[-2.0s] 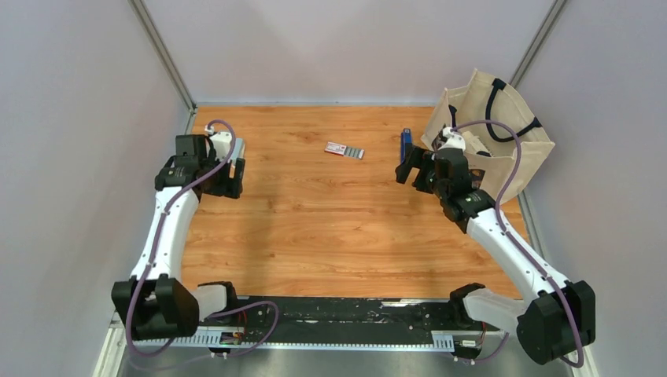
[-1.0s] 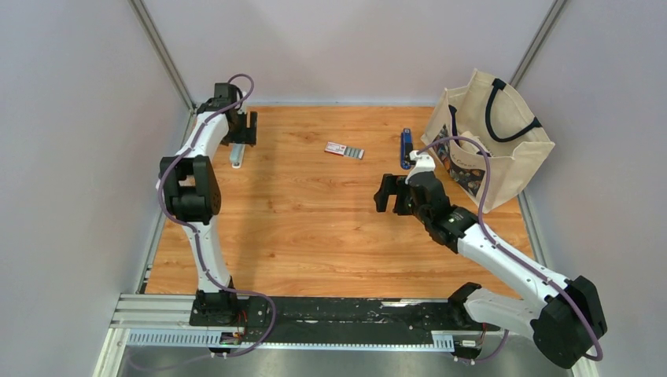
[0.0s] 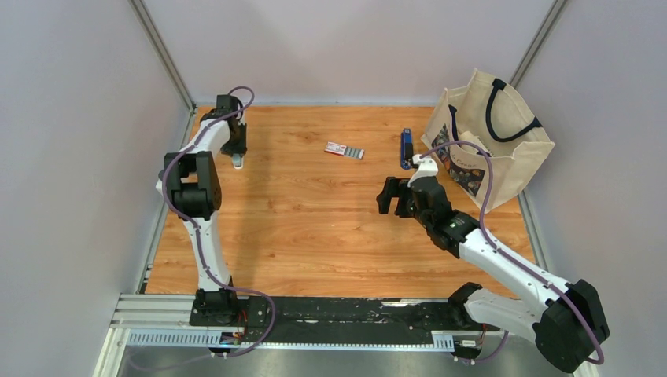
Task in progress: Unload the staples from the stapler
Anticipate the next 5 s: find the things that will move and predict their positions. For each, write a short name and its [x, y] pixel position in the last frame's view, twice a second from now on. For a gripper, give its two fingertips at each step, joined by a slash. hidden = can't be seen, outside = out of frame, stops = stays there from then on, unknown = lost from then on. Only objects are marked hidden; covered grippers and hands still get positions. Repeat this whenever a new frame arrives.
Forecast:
light blue and white stapler: [238, 153] [245, 185] [265, 227] [278, 228] [278, 228] [278, 228] [278, 228] [279, 228] [285, 228] [285, 228] [286, 218]
robot's left gripper: [235, 155]/[242, 155] [240, 183]/[248, 184] [258, 224]/[266, 227] [274, 225]/[295, 232] [240, 183]/[265, 186] [211, 201]/[235, 201] [212, 208]/[234, 208] [211, 209]/[233, 209] [215, 211]/[234, 212] [216, 211]/[235, 212] [239, 208]/[262, 216]
robot's right gripper: [377, 198]/[405, 198] [377, 203]/[403, 202] [368, 220]/[393, 218] [353, 227]/[380, 225] [308, 221]/[339, 218] [266, 225]/[295, 223] [267, 229]/[294, 227] [271, 231]/[288, 230] [276, 231]/[294, 230] [281, 230]/[288, 229] [285, 214]/[293, 214]

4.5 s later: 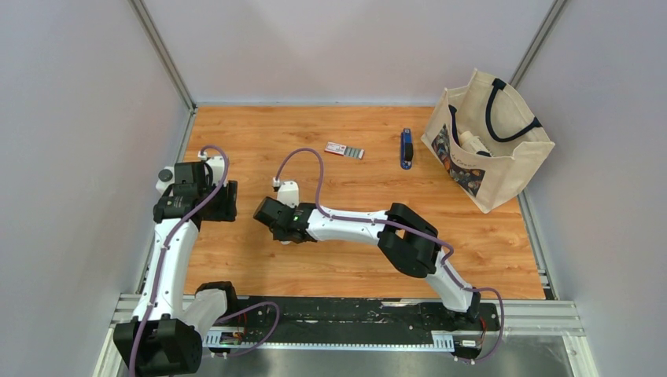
light blue and white stapler: [285, 228] [286, 218] [286, 209] [282, 204] [280, 204] [283, 209] [284, 217] [288, 226] [289, 232] [287, 218] [284, 196]
robot's left gripper: [216, 211]/[235, 212] [239, 208]/[261, 216] [264, 215]/[282, 226] [270, 218]/[281, 228] [273, 221]/[279, 228] [272, 220]/[272, 220] [264, 223]/[264, 223] [259, 226]/[259, 226] [255, 224]/[255, 224] [254, 220]/[259, 230] [247, 199]/[259, 208]
robot's right gripper: [281, 230]/[288, 229] [285, 214]/[293, 215] [283, 213]/[289, 215] [277, 208]/[284, 211] [277, 211]/[282, 214] [278, 217]/[283, 220] [278, 230]/[284, 232] [285, 240]/[291, 239] [289, 246]/[295, 243] [289, 232]/[296, 230] [289, 204]/[297, 203]

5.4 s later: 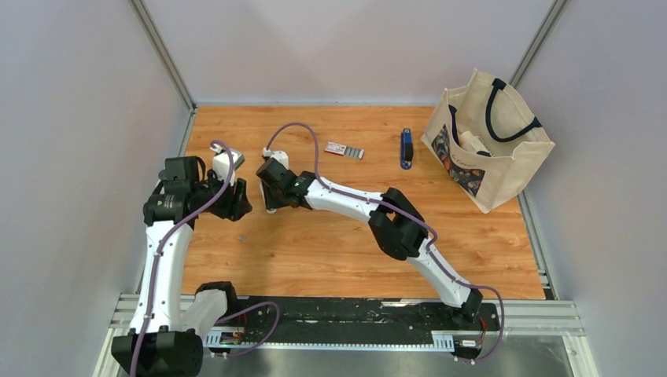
dark blue stapler: [406, 148] [406, 148] [406, 148] [406, 148] [406, 148] [406, 148] [374, 187] [341, 197] [318, 199] [309, 200] [306, 198]
robot's left gripper: [238, 201]/[251, 207] [239, 203]/[252, 210] [239, 203]/[252, 209] [239, 204]/[253, 210] [240, 204]/[254, 211] [240, 205]/[255, 212] [262, 212]/[275, 222] [286, 215]/[297, 225] [296, 219]/[306, 229] stops
robot's right gripper: [270, 202]/[277, 201] [256, 207]/[277, 204] [326, 158]/[349, 160] [387, 148]/[409, 151] [401, 145]/[422, 149] [406, 151]/[413, 152] [378, 183]/[386, 184] [343, 199]/[351, 201] [318, 204]/[325, 206] [310, 206]/[317, 208] [304, 207]/[311, 209]

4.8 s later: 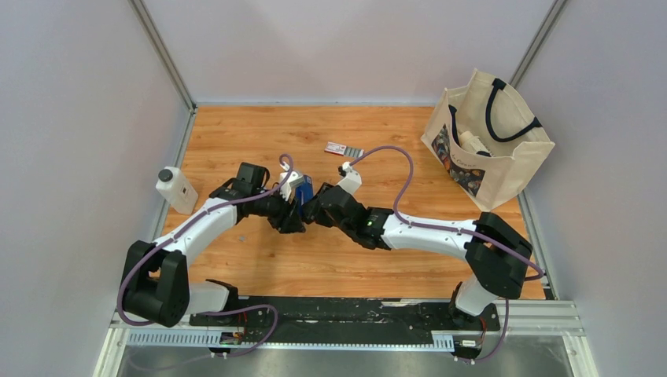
dark blue stapler: [305, 199] [306, 196] [314, 199] [322, 205] [329, 211] [326, 213] [325, 216] [346, 194] [375, 173] [406, 172] [413, 175]
robot's left gripper: [299, 221]/[305, 229] [292, 221]/[293, 222] [288, 215]/[289, 216] [289, 206]/[290, 208] [294, 203]/[295, 205] [293, 198]/[294, 200] [292, 195]/[292, 197] [300, 188]/[302, 193] [292, 204]/[302, 227] [276, 190]/[292, 210] [276, 193]/[291, 213]
robot's right gripper: [304, 207]/[311, 209] [303, 211]/[310, 213] [306, 218]/[313, 219] [317, 228]/[324, 228] [329, 239]/[336, 237] [331, 244]/[338, 241] [339, 251]/[346, 248] [329, 209]/[337, 208] [382, 168]/[390, 170] [407, 167]/[415, 169] [412, 171]/[420, 172]

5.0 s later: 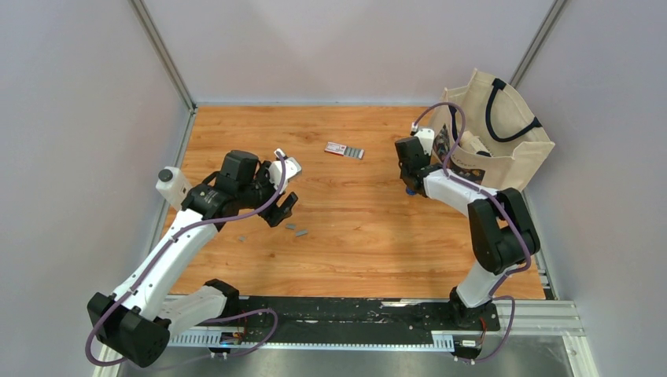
dark blue stapler: [413, 175] [416, 186] [418, 192] [418, 192] hidden hidden hidden hidden hidden hidden [418, 192]
red and white staple box with tray: [344, 151] [344, 151] [344, 151] [344, 151] [344, 151] [344, 151] [344, 151] [343, 155] [346, 168] [348, 180] [343, 197]
robot's left gripper: [276, 193]/[291, 213] [276, 193]/[291, 213] [275, 192]/[290, 213] [271, 191]/[288, 209] [271, 189]/[287, 207] [273, 190]/[289, 208] [271, 191]/[287, 210] [270, 192]/[286, 211] [267, 192]/[284, 212] [264, 197]/[280, 218] [260, 201]/[277, 223]
robot's right gripper: [412, 171]/[420, 172] [416, 183]/[424, 185] [408, 189]/[420, 191] [353, 124]/[375, 129] [342, 134]/[365, 137] [346, 134]/[369, 138] [345, 142]/[367, 144] [341, 147]/[363, 148] [340, 156]/[362, 156] [345, 172]/[367, 172] [341, 188]/[364, 190]

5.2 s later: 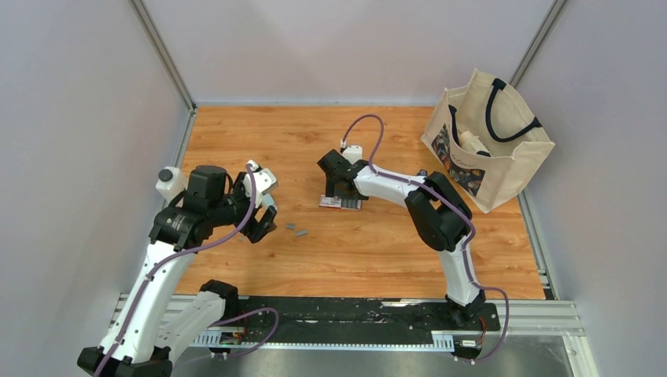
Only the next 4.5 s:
red and white staple box with tray: [341, 203] [341, 215] [343, 226] [345, 235] stops
small gray staple strip: [301, 233] [301, 233] [301, 233] [301, 233] [301, 233] hidden hidden hidden hidden [330, 200]
robot's left gripper: [259, 204]/[276, 225] [258, 206]/[275, 228] [263, 211]/[278, 232] [270, 214]/[284, 235] [285, 214]/[295, 236] [298, 222]/[306, 242] [303, 226]/[307, 239] [305, 231]/[306, 234] [313, 217]/[314, 219] [331, 189]/[332, 191]
robot's right gripper: [337, 194]/[360, 195] [337, 207]/[361, 208] [338, 216]/[363, 216] [340, 226]/[366, 226] [343, 214]/[373, 215] [379, 226]/[406, 230] [371, 220]/[394, 224] [371, 218]/[393, 222] [367, 215]/[388, 217] [356, 194]/[368, 185]

